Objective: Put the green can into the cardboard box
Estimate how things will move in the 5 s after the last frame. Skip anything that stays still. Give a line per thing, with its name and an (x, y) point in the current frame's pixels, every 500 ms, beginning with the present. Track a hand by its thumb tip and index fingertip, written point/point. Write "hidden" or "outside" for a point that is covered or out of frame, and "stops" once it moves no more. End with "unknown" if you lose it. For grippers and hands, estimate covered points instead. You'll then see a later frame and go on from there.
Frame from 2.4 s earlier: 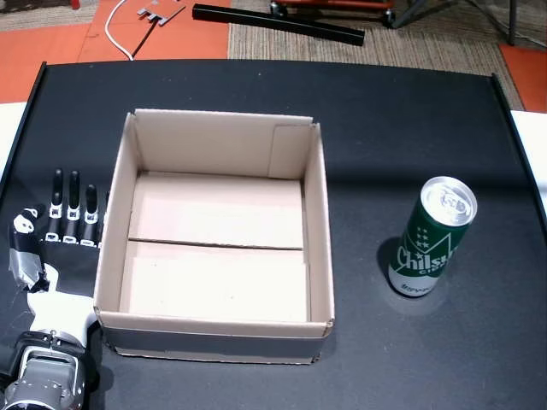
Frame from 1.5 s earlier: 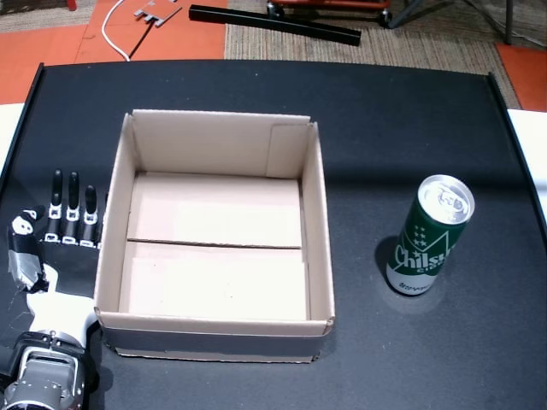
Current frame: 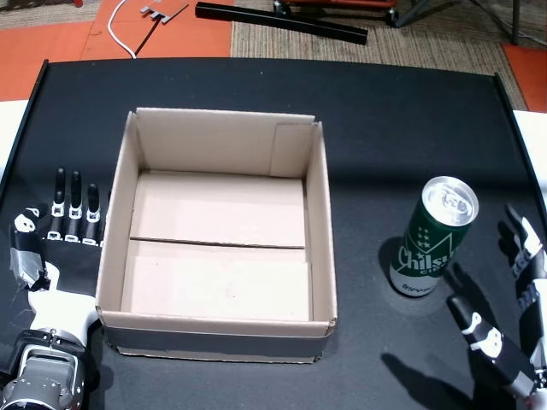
green soda can: (432, 238) (431, 237) (428, 236) (421, 234) (418, 232) (418, 231) (407, 228) (383, 221) (369, 216) (381, 219) (390, 211)
open cardboard box: (219, 235) (218, 234) (217, 234) (217, 234) (217, 234) (217, 234) (217, 233) (218, 233) (221, 232) (225, 230) (229, 227)
right robot hand: (452, 300)/(508, 208) (447, 282)/(494, 201) (422, 257)/(473, 201) (396, 237)/(449, 194) (386, 227)/(434, 177) (383, 225)/(432, 174) (360, 223)/(408, 182) (330, 206)/(366, 174) (325, 185)/(344, 156) (340, 180)/(351, 157) (352, 170)/(363, 150)

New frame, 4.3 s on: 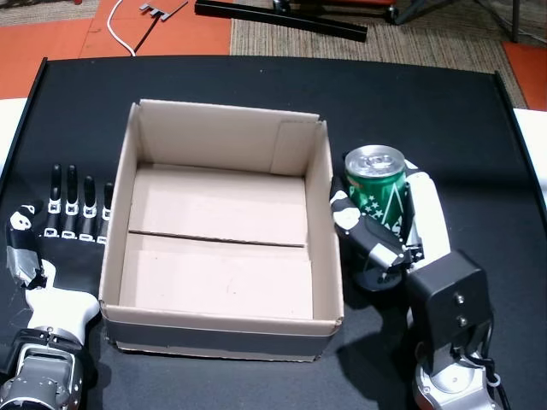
green soda can: (378, 218) (386, 220) (398, 123) (419, 27) hidden hidden hidden hidden (245, 206) (231, 218) (213, 232)
open cardboard box: (223, 231) (228, 228) (227, 230) (226, 232) (230, 232) (232, 232) stops
left robot hand: (38, 205)/(56, 167) (38, 206)/(56, 167) (42, 201)/(60, 161) (46, 196)/(64, 155) (50, 193)/(69, 153) stops
right robot hand: (336, 180)/(347, 156) (347, 180)/(357, 159) (362, 79)/(382, 65) outside outside outside outside outside (186, 251)/(173, 181) (177, 252)/(165, 184) (166, 253)/(156, 188)

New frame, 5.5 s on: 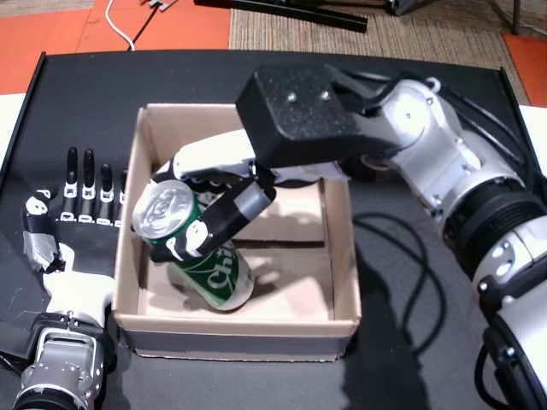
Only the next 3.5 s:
green soda can: (196, 247) (181, 270) (169, 289) (170, 289) (169, 289) (161, 292) (167, 291) (165, 290)
open cardboard box: (237, 232) (236, 232) (235, 232) (236, 233) (235, 234) (226, 236) (232, 238) (232, 238)
left robot hand: (54, 190)/(73, 149) (55, 190)/(74, 150) (56, 190)/(74, 150) (56, 190)/(75, 150) (56, 192)/(75, 151) (50, 197)/(67, 158) (56, 205)/(74, 166) (56, 207)/(74, 168)
right robot hand: (155, 255)/(147, 191) (155, 214)/(135, 130) (163, 150)/(143, 65) (197, 24)/(214, 0) outside outside outside outside

